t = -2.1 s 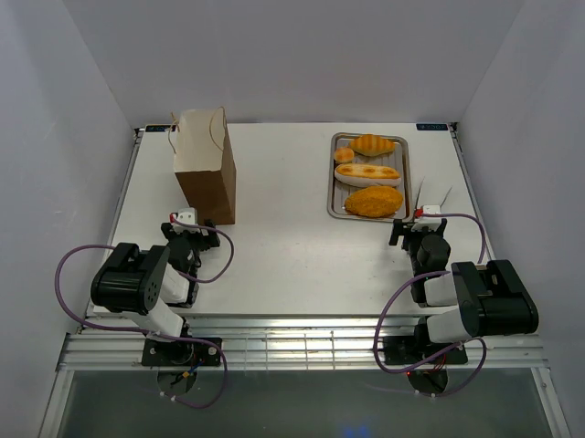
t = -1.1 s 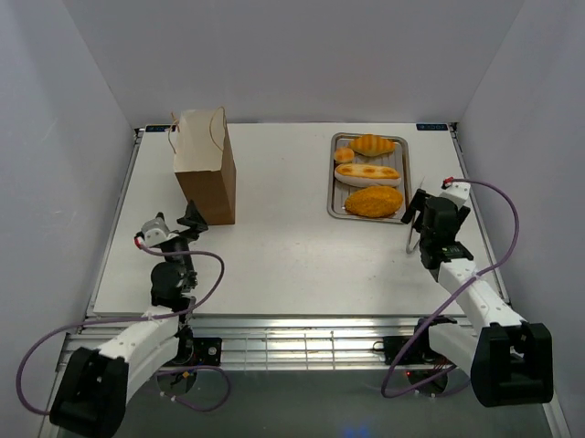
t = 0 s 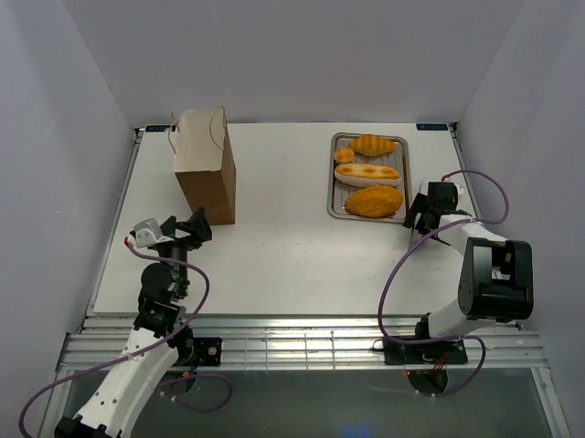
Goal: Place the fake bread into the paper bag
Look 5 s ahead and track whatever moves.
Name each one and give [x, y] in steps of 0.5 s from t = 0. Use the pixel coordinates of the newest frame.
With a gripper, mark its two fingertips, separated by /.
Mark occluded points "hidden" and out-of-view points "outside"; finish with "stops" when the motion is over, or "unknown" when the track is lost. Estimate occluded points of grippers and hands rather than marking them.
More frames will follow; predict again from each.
metal tongs: [423, 214] [429, 213] [434, 212] [428, 211] [419, 204] [408, 199] [404, 201] [407, 205] [412, 209] [407, 217] [404, 219]
robot's left gripper: [174, 215]/[201, 207] [169, 210]/[192, 193] [176, 212]/[201, 199] [174, 199]/[202, 190] [170, 191]/[198, 183] [164, 187]/[194, 172] [159, 176]/[190, 160] [167, 172]/[197, 156] [172, 170]/[202, 155] [177, 172]/[206, 158] [181, 174]/[210, 160]
robot's right gripper: [413, 226]/[440, 238] [421, 231]/[436, 238] [427, 230]/[436, 233] [423, 220]/[429, 223] [416, 214]/[421, 216] [406, 209]/[414, 212] [402, 209]/[413, 213] [406, 216]/[418, 221] [411, 216]/[423, 223] [408, 224]/[418, 233] [404, 229]/[413, 239]

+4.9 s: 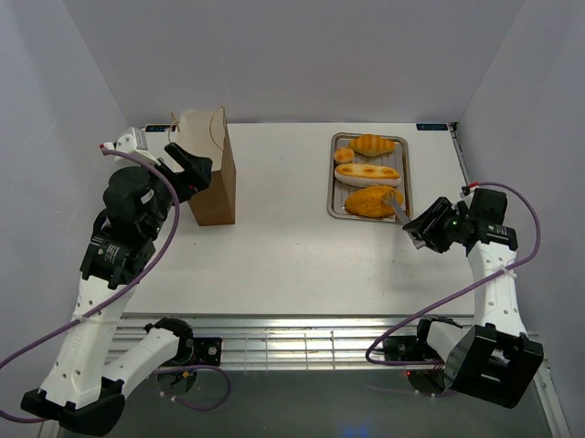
metal tongs: [404, 219] [402, 218] [400, 216] [401, 216] [402, 213] [402, 210] [402, 198] [402, 195] [403, 198] [403, 201] [401, 204]
oval orange crumbed bread: [374, 201] [374, 201] [374, 200] [373, 198] [372, 194] [371, 190] [364, 184] [360, 182] [362, 183] [364, 185] [366, 186]
robot's left gripper: [180, 173]/[209, 159] [182, 175]/[211, 161] [180, 175]/[209, 161] [177, 176]/[205, 162] [161, 177]/[190, 161] stops
robot's right gripper: [405, 227]/[414, 237] [401, 227]/[408, 238] [398, 226]/[404, 235] [399, 227]/[404, 234] [402, 225]/[406, 230] [403, 221]/[406, 226] [405, 208]/[408, 212] [406, 204]/[409, 208] [408, 206]/[411, 209] [405, 211]/[407, 214] [401, 214]/[406, 220]

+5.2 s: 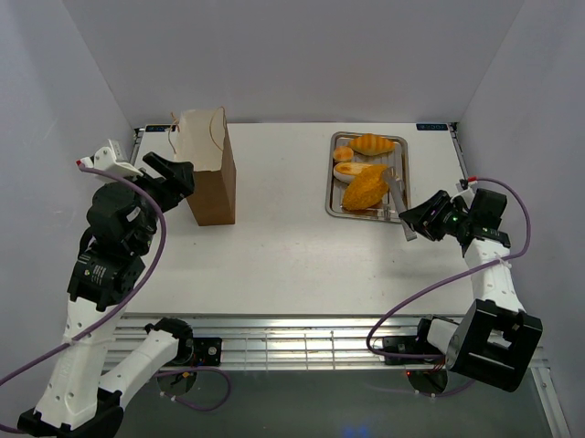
metal tongs: [400, 204] [398, 211] [396, 216] [393, 216] [391, 214] [389, 214] [385, 215] [384, 216] [383, 214] [384, 212] [386, 207]
robot's right gripper: [400, 215]/[405, 222] [398, 223]/[404, 230] [396, 227]/[404, 234] [392, 230]/[399, 238] [391, 226]/[397, 234] [387, 226]/[394, 234] [386, 227]/[393, 235] [384, 229]/[390, 237] [385, 224]/[391, 231] [389, 221]/[394, 226] [394, 216]/[400, 220]

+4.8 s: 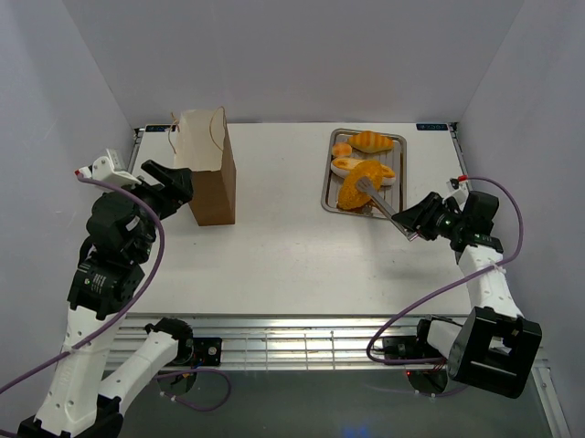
metal tongs: [386, 208] [369, 181] [326, 135] [281, 119] [248, 129] [247, 134] [241, 151] [243, 151] [243, 151] stops
oval orange crumbed bread: [361, 184] [336, 153] [277, 101] [225, 85] [193, 99] [199, 105] [197, 128] [201, 127] [202, 129] [202, 135] hidden
robot's left gripper: [162, 183]/[188, 168] [153, 167]/[181, 151] [129, 135]/[155, 116] [151, 141]/[170, 128] [156, 149]/[172, 136] [158, 151]/[169, 140] [162, 148]/[171, 138] [167, 147]/[171, 142] stops
robot's right gripper: [394, 216]/[399, 221] [391, 198]/[396, 203] [340, 144]/[345, 144] [301, 128]/[305, 128] [267, 144]/[274, 143] [265, 146]/[272, 145] [256, 162]/[264, 160] stops

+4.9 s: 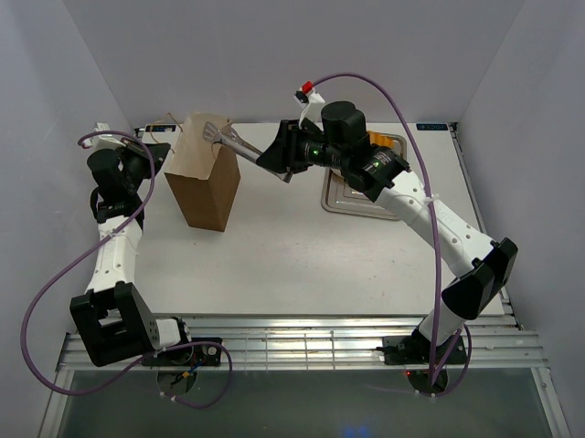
metal tongs: [245, 150] [273, 143] [364, 152] [397, 191] [404, 199] [401, 201] [398, 201] [398, 199] [395, 196] [393, 193] [394, 186]
robot's right gripper: [257, 161]/[267, 159] [279, 155]/[289, 151] [378, 169]/[388, 171] [408, 206]/[414, 213] [412, 202]/[416, 210] [409, 205]/[413, 214] [406, 207]/[410, 216] [403, 208]/[406, 218] [400, 204]/[401, 213] [395, 202]/[396, 208] [399, 197]/[400, 202]

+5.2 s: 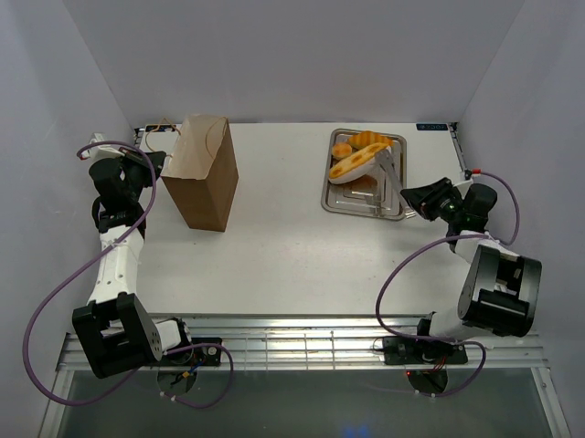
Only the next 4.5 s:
metal tongs: [395, 183] [394, 171] [361, 133] [294, 114] [242, 122] [237, 132] [241, 136] [241, 138] [247, 132] [309, 106]
long white bread with golden top: [359, 163] [352, 161] [306, 120] [231, 105] [187, 120] [190, 130] [197, 133] [198, 152] [198, 170] [198, 170]
robot's right gripper: [403, 191]/[405, 196] [409, 186]/[412, 189] [381, 140]/[385, 141] [321, 118]/[324, 115] [263, 135]/[267, 132] [258, 146]/[264, 142] [258, 146]/[264, 143] [256, 149]/[266, 144] [257, 148]/[266, 143] [315, 116]/[326, 114]

